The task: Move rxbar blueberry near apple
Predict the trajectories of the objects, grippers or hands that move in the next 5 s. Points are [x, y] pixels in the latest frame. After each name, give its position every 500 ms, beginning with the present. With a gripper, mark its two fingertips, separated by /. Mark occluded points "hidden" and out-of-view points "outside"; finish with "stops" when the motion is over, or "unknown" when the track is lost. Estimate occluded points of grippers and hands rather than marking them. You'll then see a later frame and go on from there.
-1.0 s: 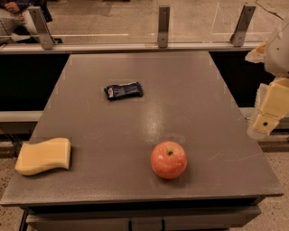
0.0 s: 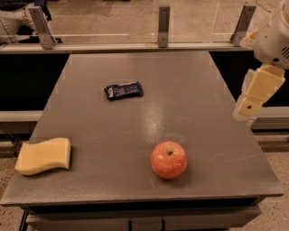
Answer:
dark blue rxbar blueberry bar: [124, 91] [124, 91] [124, 91] [124, 91] [124, 91] [124, 91] [124, 91] [124, 91] [124, 91] [123, 90] [123, 85]
robot gripper with yellow fingers: [238, 116]/[241, 43] [216, 89]/[218, 22] [184, 67]/[183, 6] [155, 68]/[153, 15] [141, 76]/[142, 28] [138, 84]/[139, 40] [135, 92]/[135, 51] [134, 95]/[135, 56] [133, 97]/[135, 61] [132, 96]/[134, 67] [131, 91]/[133, 78]

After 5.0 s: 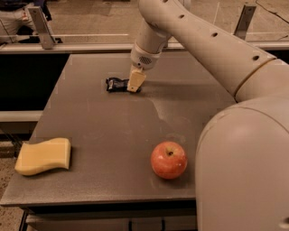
dark blue rxbar blueberry bar: [123, 85] [127, 81] [138, 76] [159, 85] [164, 87] [172, 97] [176, 113] [176, 125] [177, 126] [183, 130] [190, 134]
robot gripper with yellow fingers: [131, 91]/[133, 78] [136, 87]/[137, 78] [149, 82]/[149, 70] [171, 92]/[170, 77] [176, 93]/[175, 79] [185, 103]/[183, 88] [189, 120]/[186, 104] [189, 132]/[187, 115] [189, 132]/[187, 115] [196, 136]/[193, 119] [203, 139]/[200, 122]

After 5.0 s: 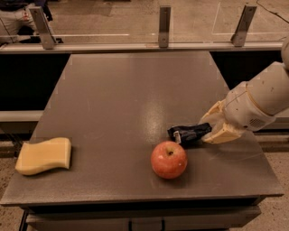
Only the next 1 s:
dark blue rxbar blueberry bar: [190, 134] [190, 137] [191, 144]
robot gripper with yellow fingers: [203, 139]/[200, 122] [203, 143]/[200, 123] [206, 153]/[200, 125]

